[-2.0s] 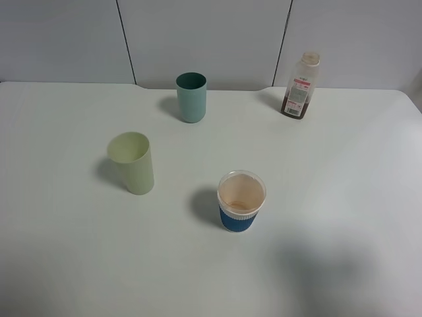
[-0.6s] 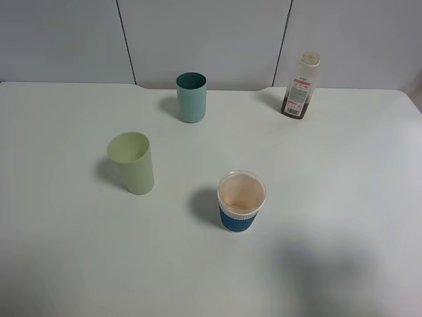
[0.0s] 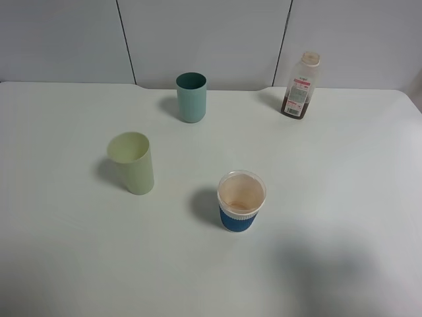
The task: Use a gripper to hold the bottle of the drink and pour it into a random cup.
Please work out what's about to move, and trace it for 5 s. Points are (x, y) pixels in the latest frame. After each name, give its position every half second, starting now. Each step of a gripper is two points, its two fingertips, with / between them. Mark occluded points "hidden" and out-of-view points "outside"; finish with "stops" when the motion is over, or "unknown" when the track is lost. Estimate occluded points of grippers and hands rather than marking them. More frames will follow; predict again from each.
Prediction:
black robot gripper: outside outside outside outside outside outside outside (419, 129)/(419, 120) (404, 122)/(405, 111) (384, 112)/(386, 99) (363, 102)/(367, 87)

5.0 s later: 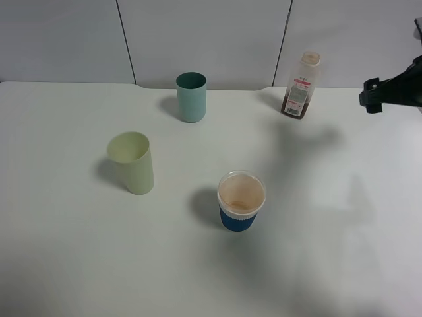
black robot gripper: (361, 101)/(365, 87) (345, 113)/(354, 101) (333, 113)/(345, 102) (323, 103)/(336, 92) (313, 95)/(327, 85) (300, 96)/(316, 85) (286, 96)/(303, 85) (280, 97)/(297, 86) (280, 100)/(297, 89) (285, 101)/(301, 90) (282, 104)/(297, 92)

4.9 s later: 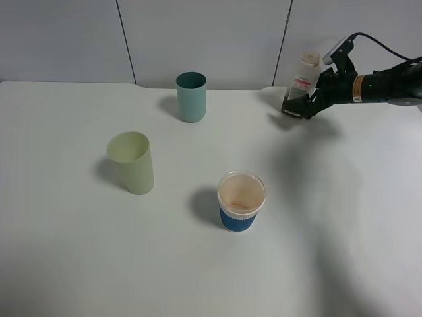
clear plastic drink bottle: (301, 87) (301, 86) (298, 83) (296, 80) (293, 46) (273, 34) (241, 39) (208, 45) (187, 53) (177, 63) (168, 74)
black robot gripper: (284, 105)/(298, 93) (278, 99)/(293, 89) (278, 90)/(291, 82) (279, 81)/(288, 75) (273, 46)/(282, 42) (251, 32)/(262, 29) (219, 40)/(230, 34) (185, 50)/(197, 41) (164, 61)/(175, 48) (156, 73)/(167, 55) (149, 87)/(158, 65)

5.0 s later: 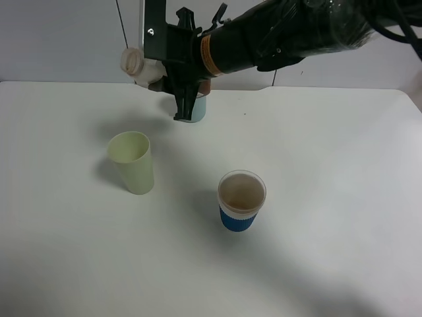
clear plastic drink bottle: (168, 74) (155, 71) (152, 71) (150, 71) (151, 70) (151, 70) (155, 69) stops
black robot gripper: (149, 87)/(158, 65) (135, 85)/(144, 62) (133, 89)/(138, 64) (133, 90)/(137, 64) (135, 90)/(136, 64) (136, 91)/(136, 65) (142, 90)/(140, 64) (146, 89)/(142, 63) stops

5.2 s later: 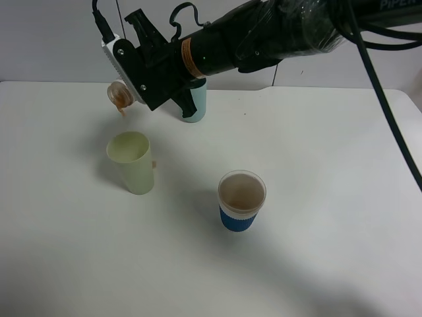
clear plastic drink bottle: (156, 68) (155, 68) (155, 68) (154, 68) (154, 67) (154, 67) (154, 67) (154, 67) (152, 67) (151, 67) (144, 68)
black robot gripper: (146, 90)/(139, 65) (147, 90)/(139, 65) (148, 90)/(138, 65) (148, 90)/(137, 65) (149, 89)/(137, 65) (150, 89)/(137, 65) (150, 88)/(137, 65) (152, 88)/(137, 65) (152, 87)/(134, 65) (151, 87)/(133, 66) (148, 88)/(126, 68)

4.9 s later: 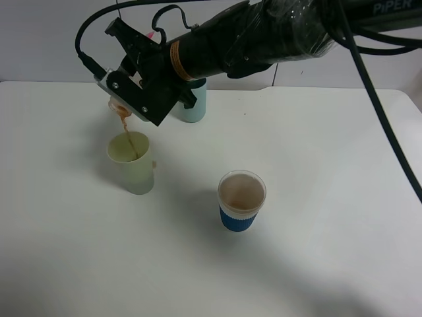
clear plastic drink bottle: (145, 68) (138, 69) (133, 69) (130, 70) (134, 77) (143, 52) (168, 24) (190, 36) (213, 47) (235, 59) (248, 68)
black robot gripper: (149, 88)/(127, 68) (146, 87)/(120, 70) (144, 86)/(114, 71) (140, 87)/(112, 70) (119, 89)/(124, 65) (121, 61)/(135, 43) (136, 16)/(156, 8) (161, 30)/(179, 21) (186, 45)/(203, 35) (211, 59)/(227, 48) (226, 66)/(241, 57)

